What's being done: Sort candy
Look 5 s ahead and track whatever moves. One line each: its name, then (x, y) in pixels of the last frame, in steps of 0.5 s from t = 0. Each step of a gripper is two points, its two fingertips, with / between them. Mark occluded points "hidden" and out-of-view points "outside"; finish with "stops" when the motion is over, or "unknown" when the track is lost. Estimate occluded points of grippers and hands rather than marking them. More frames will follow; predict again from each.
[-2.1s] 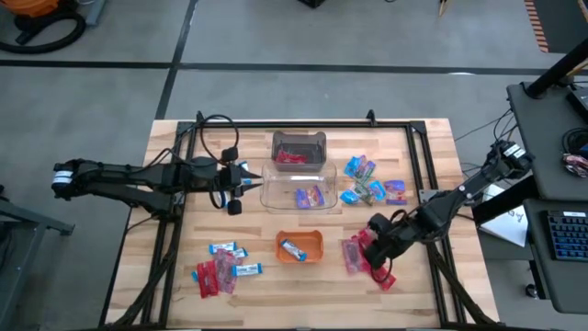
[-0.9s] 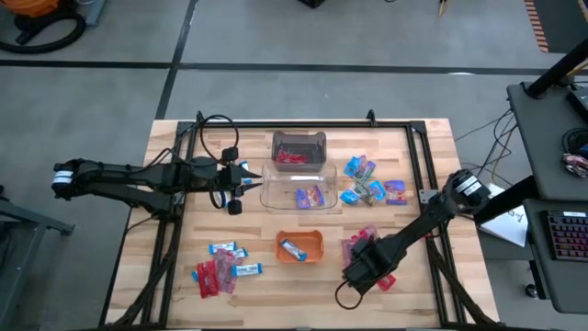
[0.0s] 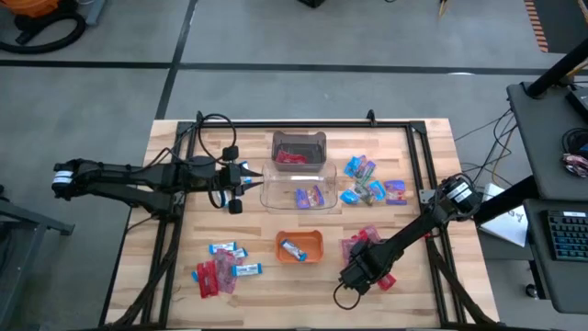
red candy packet: (379, 274) (380, 272) hidden (350, 222) (328, 183) (310, 152) (308, 152) stops
robot's left gripper: (263, 177)/(263, 182) (263, 176)/(263, 181) (263, 176)/(264, 181) (263, 176)/(264, 181) (261, 176)/(261, 180) (247, 182)/(248, 186) (230, 192)/(233, 195) (220, 197)/(223, 199) stops
robot's right gripper: (377, 274)/(379, 271) (379, 272)/(379, 271) (369, 259)/(369, 259) (347, 219)/(347, 219) (320, 186)/(320, 186) (309, 147)/(309, 147) (308, 142)/(308, 142) (306, 143)/(307, 139) (305, 142)/(308, 135) (304, 144)/(307, 137) (303, 147)/(306, 139)

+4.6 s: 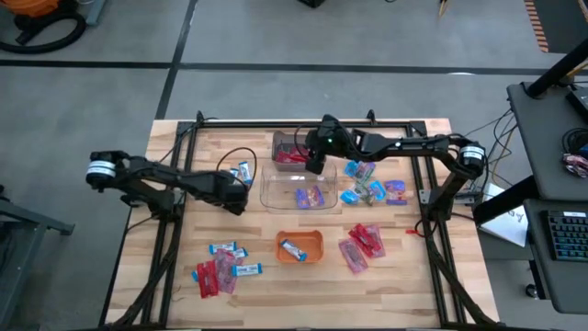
blue and white candy bar: hidden hidden (220, 198) hidden (251, 219) (273, 228) (295, 237) (298, 245) stops
robot's left gripper: (218, 195)/(227, 200) (219, 197)/(223, 200) (223, 197)/(223, 197) (244, 188)/(245, 188) (253, 222)/(253, 222) (287, 230)/(287, 231) (298, 238)/(298, 239) (286, 235)/(284, 241) (253, 216)/(253, 222) (250, 202)/(250, 209) (251, 197)/(251, 203)
robot's right gripper: (303, 145)/(306, 138) (303, 147)/(306, 139) (305, 142)/(308, 135) (313, 156)/(315, 149) (324, 197)/(325, 189) (321, 209)/(321, 201) (320, 213)/(320, 205) (320, 212)/(321, 203) (332, 207)/(334, 201) (363, 191)/(369, 186) (365, 189)/(374, 184)

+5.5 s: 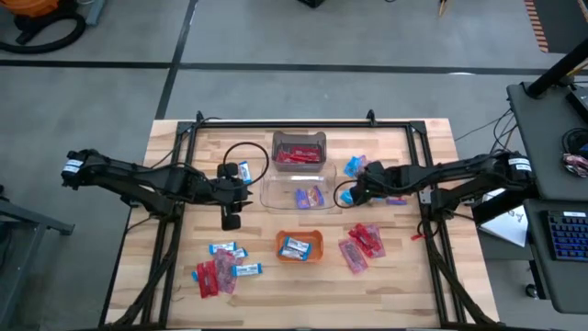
robot's right gripper: (361, 190)/(370, 186) (357, 191)/(366, 189) (361, 186)/(361, 186) (361, 171)/(361, 171) (356, 167)/(356, 167) (362, 179)/(362, 179) (358, 183)/(365, 180) (352, 184)/(363, 180) (352, 184)/(358, 181) (359, 180)/(359, 180) (353, 166)/(353, 166)

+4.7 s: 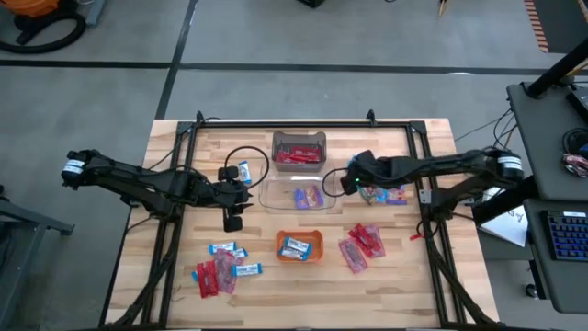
robot's left gripper: (252, 197)/(253, 203) (253, 197)/(254, 203) (252, 197)/(253, 203) (249, 198)/(251, 204) (237, 182)/(239, 184) (231, 174)/(232, 175) (228, 175)/(236, 181) (230, 178)/(236, 183) (232, 178)/(233, 179) (234, 172)/(236, 174) (239, 173)/(240, 175)
robot's right gripper: (358, 173)/(358, 173) (342, 167)/(342, 167) (323, 175)/(325, 173) (322, 174)/(330, 168) (323, 173)/(331, 166) (322, 174)/(330, 166) (322, 174)/(330, 166) (323, 175)/(331, 167) (338, 205)/(343, 194) (346, 223)/(349, 211) (346, 223)/(349, 211)

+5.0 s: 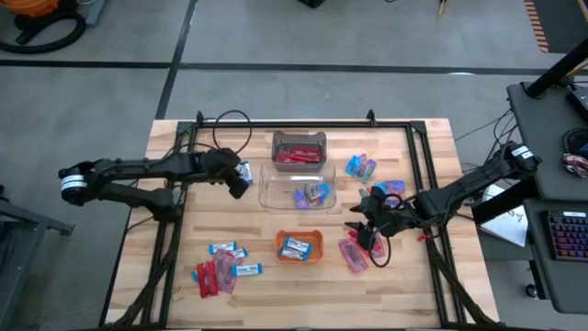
blue and white candy bar: (238, 170) (250, 181) (266, 203) (275, 216) (284, 228) (292, 239) (295, 242) (298, 245) stops
robot's left gripper: (239, 173)/(240, 175) (256, 187)/(256, 189) (269, 204)/(269, 207) (281, 215)/(281, 218) (290, 229)/(290, 231) (293, 240)/(293, 243) (296, 243)/(296, 245) (295, 240)/(294, 248) (288, 231)/(285, 243) (269, 210)/(267, 223) (259, 198)/(258, 211)
robot's right gripper: (346, 223)/(349, 211) (345, 227)/(348, 216) (348, 237)/(349, 225) (357, 237)/(357, 225) (358, 236)/(358, 224) (358, 236)/(358, 224) (357, 236)/(357, 224) (357, 236)/(357, 224) (352, 214)/(356, 206) (353, 186)/(359, 182) (364, 168)/(373, 167)

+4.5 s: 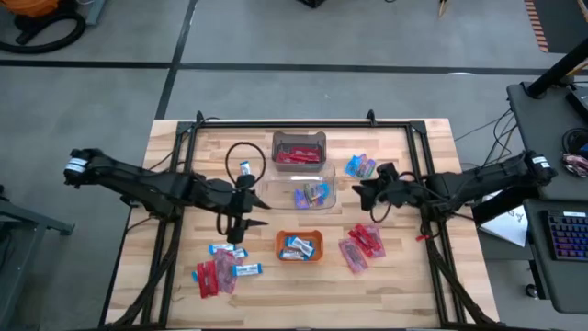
robot's left gripper: (269, 210)/(267, 223) (259, 198)/(258, 211) (261, 198)/(260, 211) (263, 199)/(262, 212) (265, 196)/(265, 209) (265, 196)/(265, 209) (267, 196)/(267, 209) (265, 197)/(266, 210) (261, 199)/(261, 211) (262, 202)/(262, 214) (263, 203)/(264, 215)
robot's right gripper: (353, 186)/(359, 182) (364, 168)/(373, 167) (360, 164)/(369, 162) (364, 170)/(374, 168) (364, 171)/(370, 170) (364, 168)/(364, 168) (361, 166)/(361, 166) (358, 171)/(359, 171) (357, 169)/(367, 165) (356, 173)/(369, 170) (354, 175)/(365, 173)

